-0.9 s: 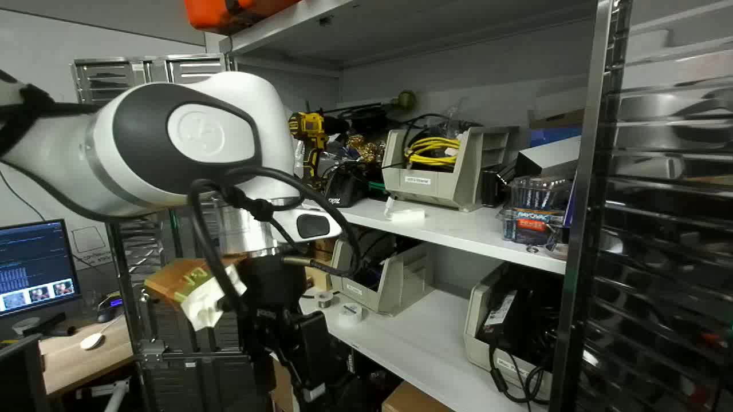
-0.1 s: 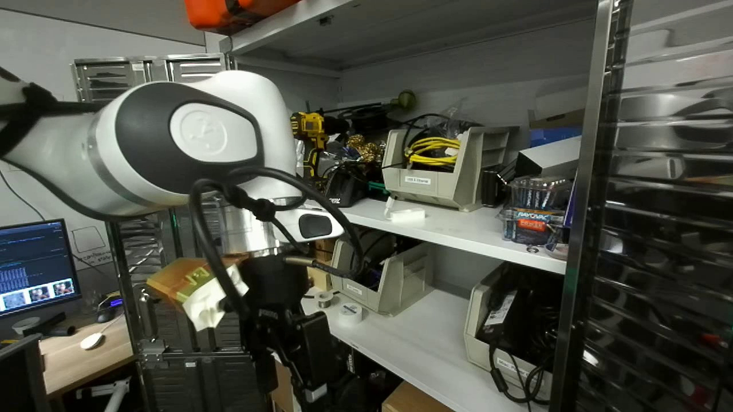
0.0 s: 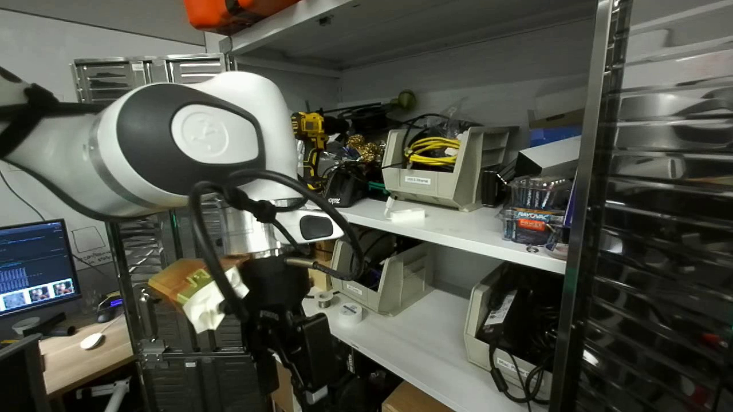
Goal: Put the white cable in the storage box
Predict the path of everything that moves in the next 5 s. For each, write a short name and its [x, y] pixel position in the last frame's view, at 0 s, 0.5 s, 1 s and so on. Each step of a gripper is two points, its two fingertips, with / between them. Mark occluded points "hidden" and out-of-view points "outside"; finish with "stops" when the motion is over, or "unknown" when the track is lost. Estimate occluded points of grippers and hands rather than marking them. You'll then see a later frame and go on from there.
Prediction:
white cable adapter: [403, 213] [403, 213] [403, 213] [403, 213] [403, 213] [403, 213] [409, 214] [413, 208] [403, 192] [415, 161] [429, 154]
gripper: outside/[273, 392] [342, 362]/[308, 334] [381, 276]/[351, 261] [401, 224]/[375, 213] [415, 223]/[390, 213] [412, 222]/[396, 216] [412, 222]/[405, 220] [420, 217]/[412, 216] [408, 199]/[400, 200] [418, 166]/[411, 166] [433, 160]/[427, 158]

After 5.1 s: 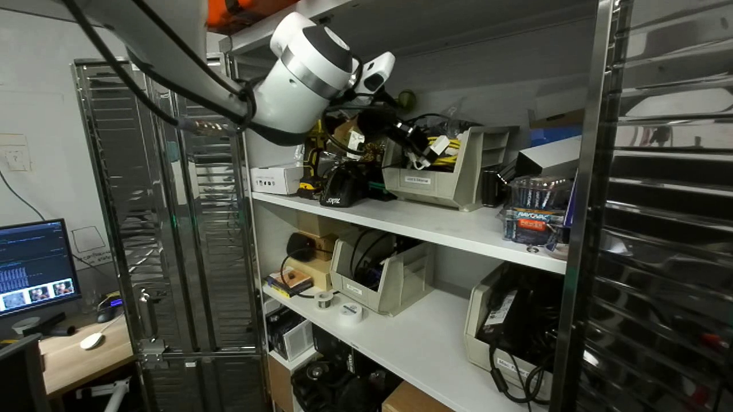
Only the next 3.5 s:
white cable adapter: [431, 153] [435, 134] hidden hidden hidden hidden hidden hidden
gripper: [435, 159]/[428, 157] [435, 137]/[430, 135] [448, 150]/[442, 147] [439, 139]/[425, 133] [430, 146]/[414, 145] [407, 157]/[386, 163] [374, 204]/[347, 208] [338, 235]/[297, 239]

